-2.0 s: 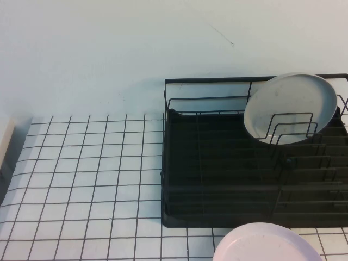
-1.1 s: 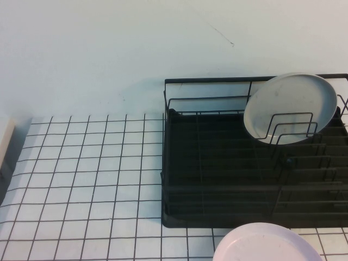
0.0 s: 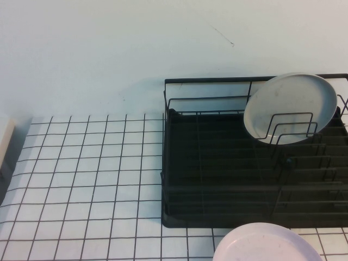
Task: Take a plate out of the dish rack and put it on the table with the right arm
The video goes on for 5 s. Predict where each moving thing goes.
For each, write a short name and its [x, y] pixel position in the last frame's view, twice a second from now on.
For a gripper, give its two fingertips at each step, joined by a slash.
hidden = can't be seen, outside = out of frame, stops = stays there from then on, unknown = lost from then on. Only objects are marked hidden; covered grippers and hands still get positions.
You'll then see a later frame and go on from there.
grey-blue plate: [290, 108] [290, 108] [290, 108] [290, 108] [290, 108] [290, 108] [291, 106] [291, 53] [293, 117] [297, 229] [293, 260]
right gripper: outside outside outside outside [331, 74]/[344, 47] [317, 82]/[330, 59] [310, 82]/[317, 70] [326, 28]/[331, 23] outside outside outside

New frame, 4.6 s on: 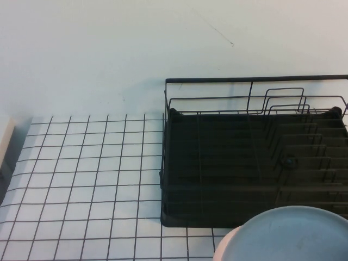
grey-blue plate: [298, 259] [291, 260] [283, 260] [280, 258] [269, 260] stops
right gripper: outside outside [318, 247]/[323, 245] [315, 242]/[320, 240] [322, 247]/[330, 223] outside outside outside outside outside outside

